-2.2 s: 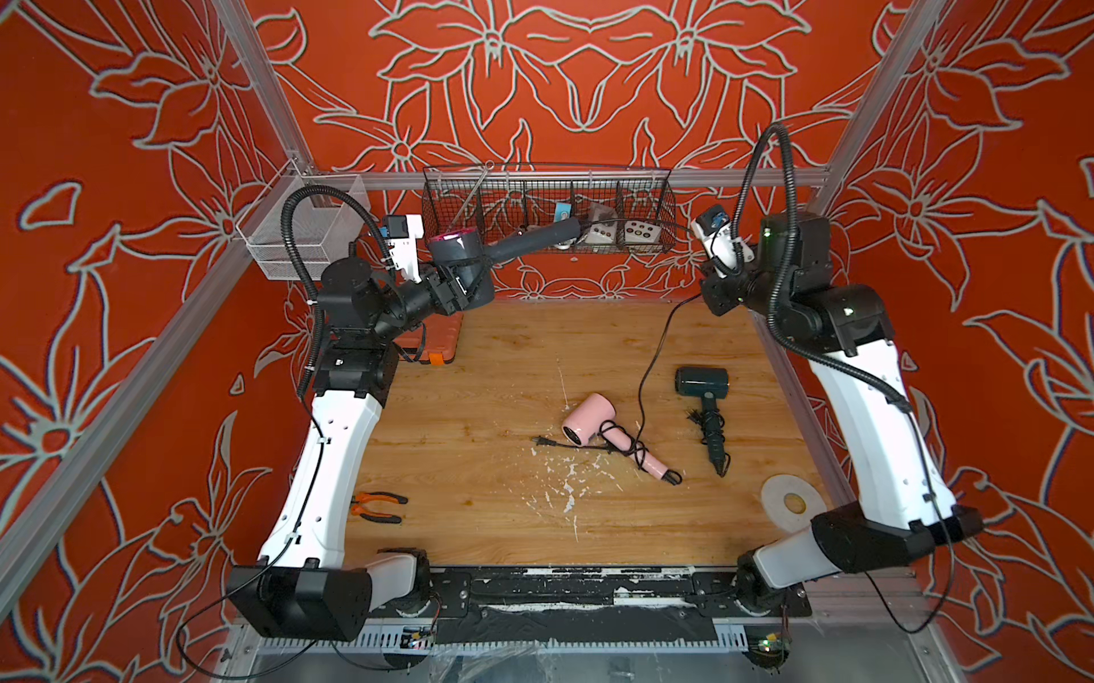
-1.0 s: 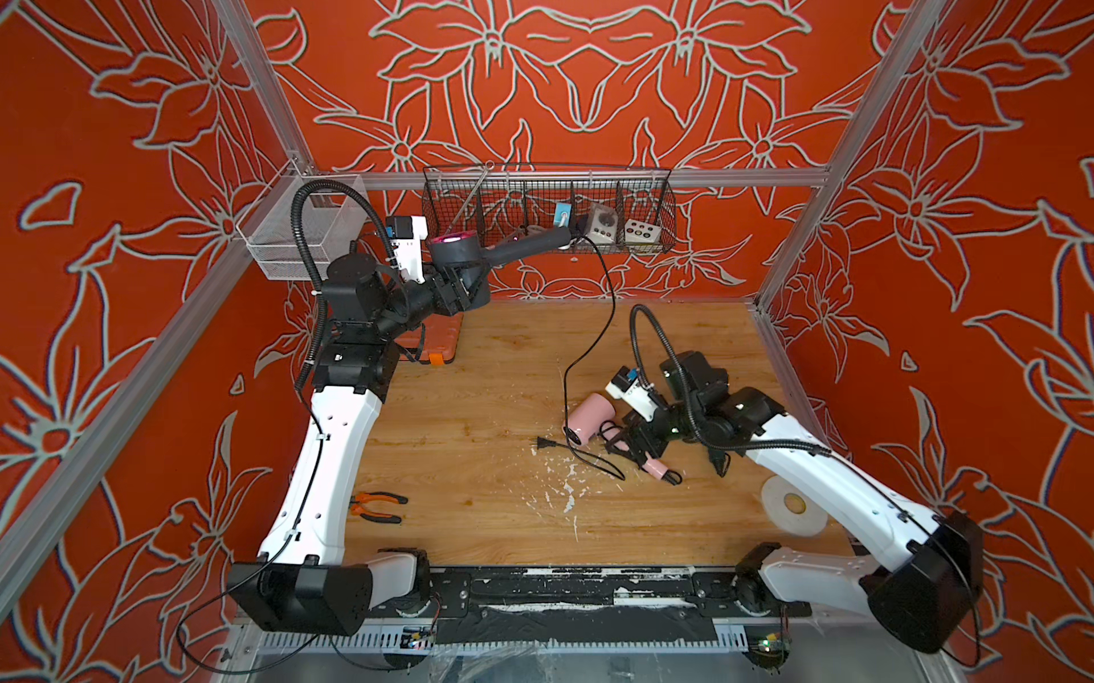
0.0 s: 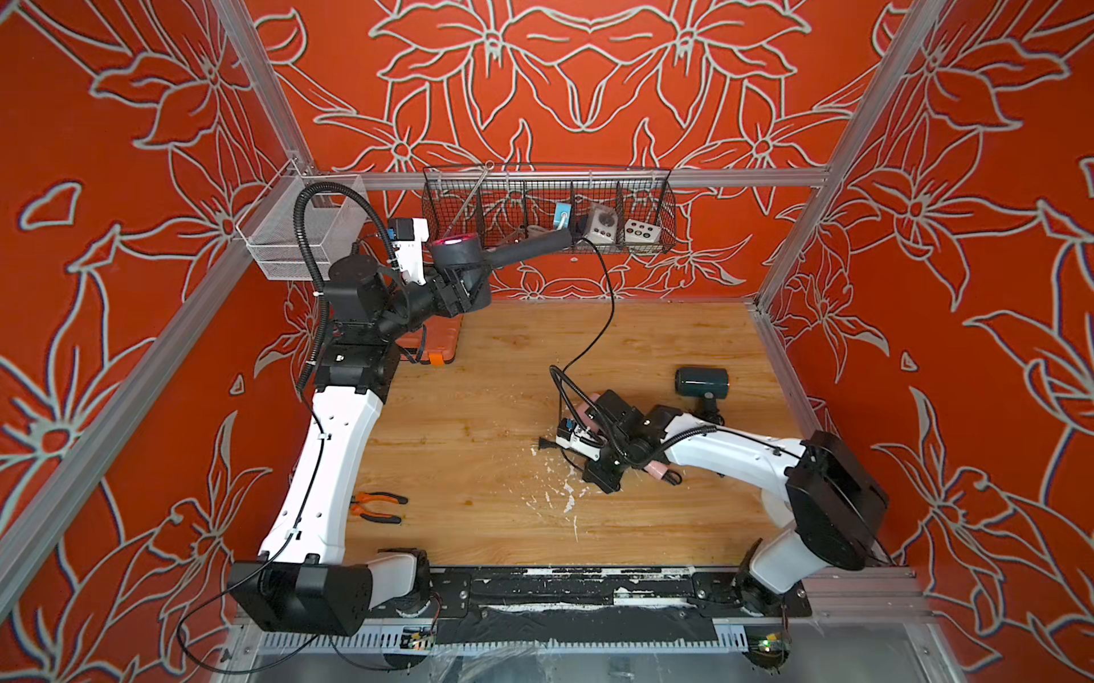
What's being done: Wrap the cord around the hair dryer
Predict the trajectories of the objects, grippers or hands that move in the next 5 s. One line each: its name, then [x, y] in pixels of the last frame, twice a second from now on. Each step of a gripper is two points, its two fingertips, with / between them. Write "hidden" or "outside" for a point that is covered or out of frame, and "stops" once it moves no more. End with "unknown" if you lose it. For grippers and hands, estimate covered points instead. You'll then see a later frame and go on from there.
grey hair dryer: [489, 261] [497, 260] [544, 314] [565, 353] [581, 382] [598, 386] [605, 358] [599, 317] [579, 268] [560, 248] [543, 240]
black power cord: [581, 355] [591, 340] [615, 363] [625, 372] [631, 389] [646, 401] [654, 386] [658, 355] [650, 310] [602, 302] [575, 299]
robot's left gripper: [463, 264]/[488, 266] [475, 261]/[496, 263] [523, 311]/[540, 317] [538, 347]/[554, 357] [556, 366]/[569, 380] [571, 372]/[573, 393] [574, 333]/[576, 355] [574, 304]/[577, 318] [553, 264]/[557, 275] [534, 248]/[539, 249] [519, 242]/[524, 242]
robot's right gripper: [585, 478]/[586, 477] [599, 416]/[601, 413] [625, 363]/[626, 360] [652, 316]/[653, 313] [640, 300]/[641, 296] [636, 302]/[637, 299] [637, 314]/[638, 312] [631, 331]/[632, 329] [624, 345]/[625, 344] [582, 395]/[583, 392] [566, 443]/[567, 440]

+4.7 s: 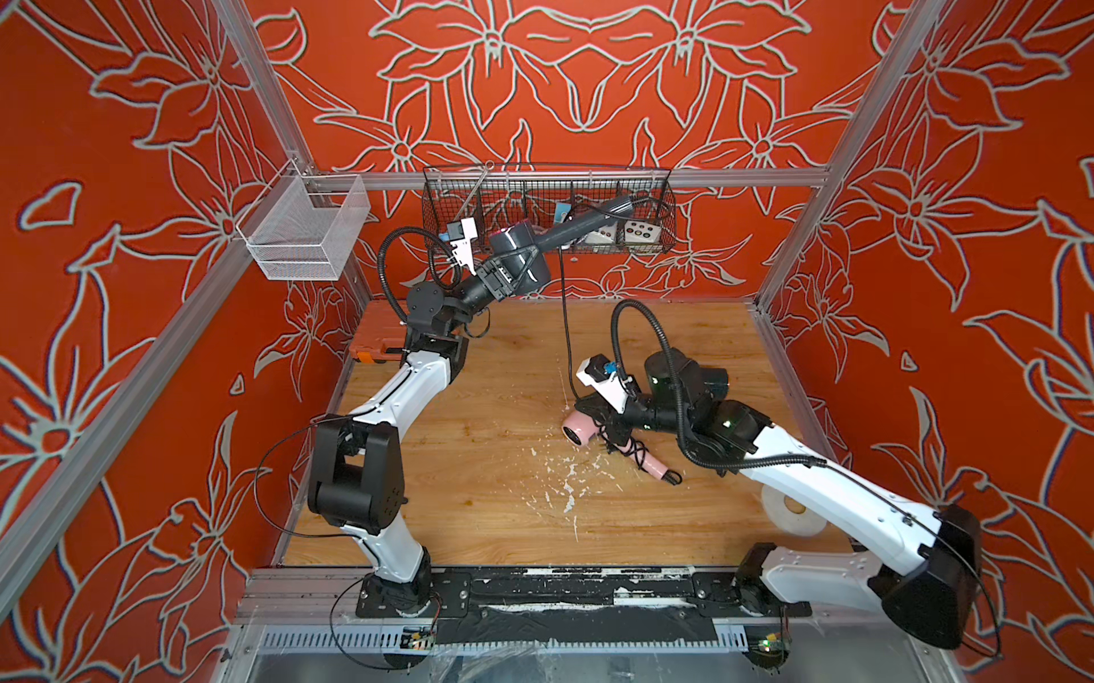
grey hair dryer: [552, 242] [538, 239] [553, 274] [570, 324] [563, 344] [551, 343] [575, 366] [607, 393] [622, 383] [627, 325] [601, 251]
black power cord: [581, 302] [573, 297] [590, 319] [616, 341] [618, 347] [622, 350] [630, 361] [647, 381] [670, 380] [691, 348] [665, 301]
robot's left gripper: [530, 247]/[535, 247] [517, 242]/[522, 242] [524, 274]/[536, 278] [547, 315]/[562, 330] [537, 335]/[554, 355] [516, 332]/[536, 349] [544, 345]/[557, 368] [578, 365]/[585, 391] [588, 364]/[587, 391] [597, 306]/[595, 331] [570, 241]/[572, 252]
robot's right gripper: [575, 407]/[577, 405] [563, 449]/[564, 446] [582, 430]/[582, 426] [620, 347]/[621, 344] [634, 312]/[635, 308] [641, 320]/[642, 316] [645, 304]/[646, 300] [615, 313]/[616, 310] [636, 307]/[638, 305] [648, 303]/[649, 302] [603, 366]/[604, 364]

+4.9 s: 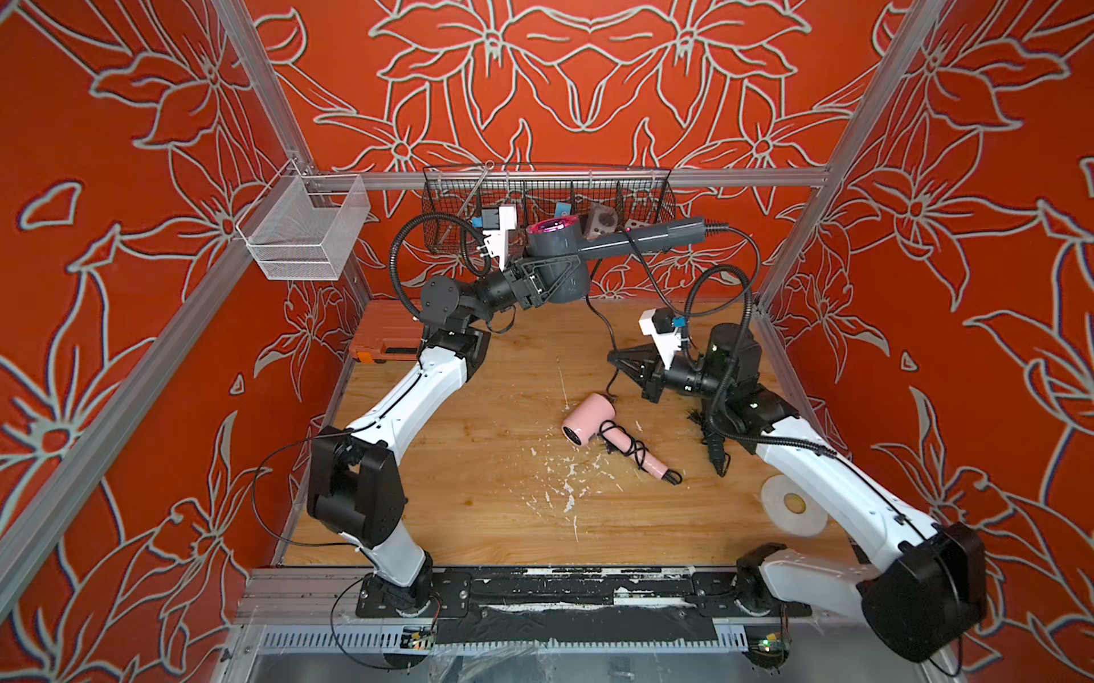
grey hair dryer: [603, 254] [583, 231] [566, 215] [572, 285] [562, 350] [581, 378] [620, 406] [622, 355] [622, 299] [613, 251] [590, 243]
black power cord: [670, 302] [630, 289] [595, 282] [596, 333] [634, 384] [638, 367] [670, 394] [669, 360] [667, 322] [659, 291] [628, 313]
robot's left gripper: [576, 245]/[577, 257] [543, 204]/[544, 215] [540, 206]/[542, 217] [540, 276]/[559, 290] [540, 336]/[560, 355] [562, 359]/[579, 382] [599, 386]/[602, 410] [606, 336]/[601, 363] [589, 284]/[590, 303] [576, 233]/[580, 253] [557, 226]/[574, 240]
robot's right gripper: [609, 357]/[610, 355] [573, 415]/[574, 412] [556, 441]/[557, 439] [583, 423]/[584, 420] [635, 358]/[636, 355] [636, 330]/[637, 326] [639, 306]/[640, 303] [641, 326]/[642, 324] [638, 338]/[639, 337] [636, 360]/[637, 358] [619, 404]/[620, 401]

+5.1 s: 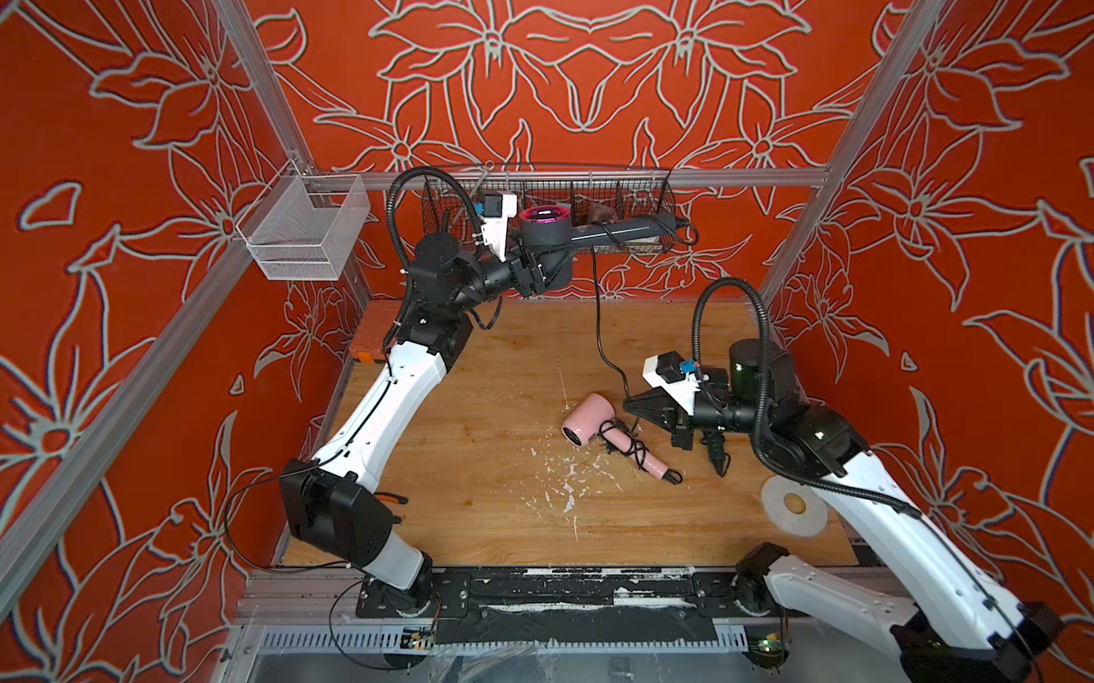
grey hair dryer: [586, 242] [573, 316] [588, 381] [614, 375] [641, 303] [642, 250] [621, 219] [576, 201] [556, 273] [583, 365] [599, 369]
black power cord: [624, 318] [639, 377] [647, 389] [658, 373] [668, 325] [670, 290] [658, 269] [636, 273] [609, 343] [632, 357] [650, 367]
robot's left gripper: [552, 234]/[573, 247] [550, 308]/[573, 322] [558, 368]/[576, 392] [589, 358]/[591, 386] [603, 277]/[607, 300] [607, 241]/[613, 258] [578, 204]/[584, 221] [533, 195]/[550, 204] [529, 273]/[551, 278] [564, 359]/[585, 376] [571, 374]/[578, 404]
robot's right gripper: [625, 406]/[625, 403] [659, 367]/[660, 363] [662, 325]/[663, 321] [643, 313]/[644, 310] [620, 317]/[621, 315] [616, 334]/[618, 330] [615, 347]/[616, 345] [618, 373]/[619, 370] [626, 388]/[627, 385] [646, 333]/[648, 330] [641, 337]/[642, 334]

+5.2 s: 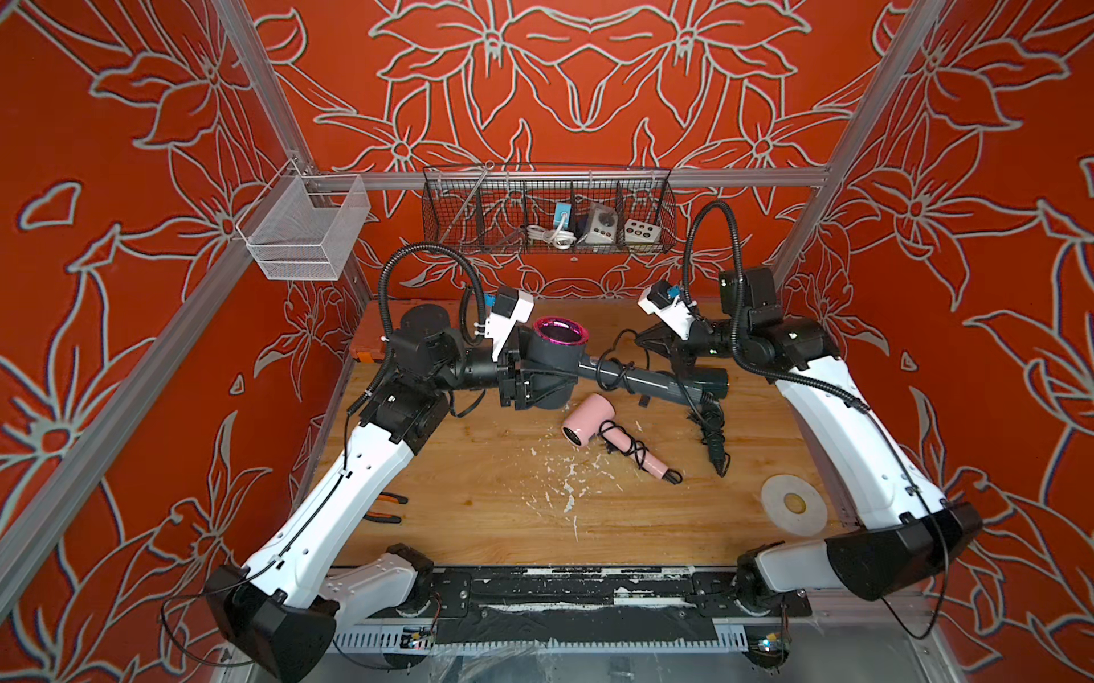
grey hair dryer: [605, 371] [602, 304] [593, 278] [600, 301] [610, 339] [618, 369] [623, 360] [628, 354] [632, 355] [612, 369] [590, 371]
black power cord: [656, 371] [649, 333] [641, 324] [642, 345] [653, 363] [662, 377] [663, 374] [668, 369] [686, 376] [660, 388] [632, 387]
robot's left gripper: [570, 349]/[576, 377] [566, 280]/[575, 301] [553, 262]/[571, 274] [567, 295]/[590, 315] [572, 332]/[593, 359] [588, 353]/[604, 384] [589, 338]/[604, 359] [595, 332]/[606, 354] [600, 331]/[606, 355] [586, 355]/[590, 364] [566, 357]/[569, 356]
robot's right gripper: [637, 341]/[638, 339] [632, 341]/[633, 339] [634, 359]/[635, 357] [657, 349]/[658, 346] [672, 342]/[674, 339] [647, 343]/[648, 340] [638, 333]/[639, 331] [640, 331]/[644, 318] [643, 347]/[658, 312] [633, 369]/[649, 339] [630, 382]/[649, 360]

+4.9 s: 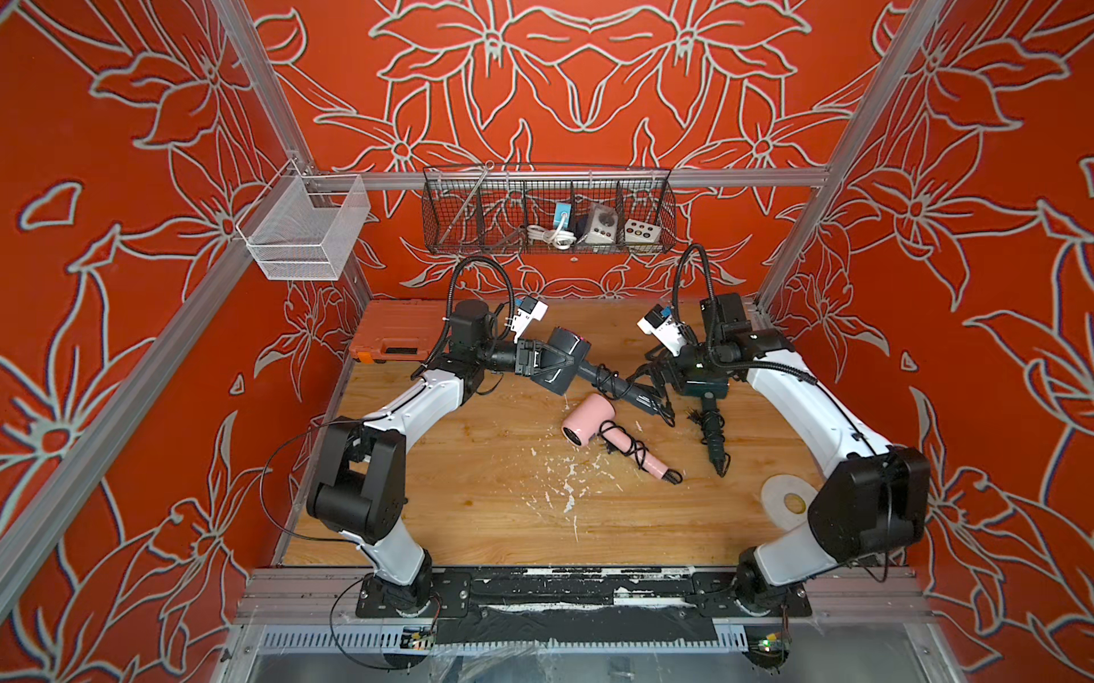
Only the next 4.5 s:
grey hair dryer: [591, 372] [583, 364] [585, 357] [583, 352] [587, 354] [593, 363] [598, 376] [598, 377] [599, 376] [591, 352]
black power cord: [632, 388] [632, 386] [634, 386] [631, 375] [635, 382] [643, 388] [648, 391] [648, 391] [648, 390] [639, 366]
robot's left gripper: [568, 360]/[572, 359] [561, 350]/[565, 349] [559, 344]/[565, 342] [558, 340]/[564, 339] [564, 343]/[570, 345] [567, 346]/[573, 350] [576, 367]/[582, 374] [583, 373]/[590, 381] [584, 372]/[591, 380] [573, 348]/[579, 354]
robot's right gripper: [628, 382]/[646, 359] [634, 381]/[656, 360] [643, 380]/[668, 359] [614, 399]/[634, 366] [607, 386]/[621, 357] [612, 384]/[617, 368] [624, 396]/[626, 378] [622, 398]/[624, 380] [624, 397]/[626, 379] [649, 347]/[675, 298]

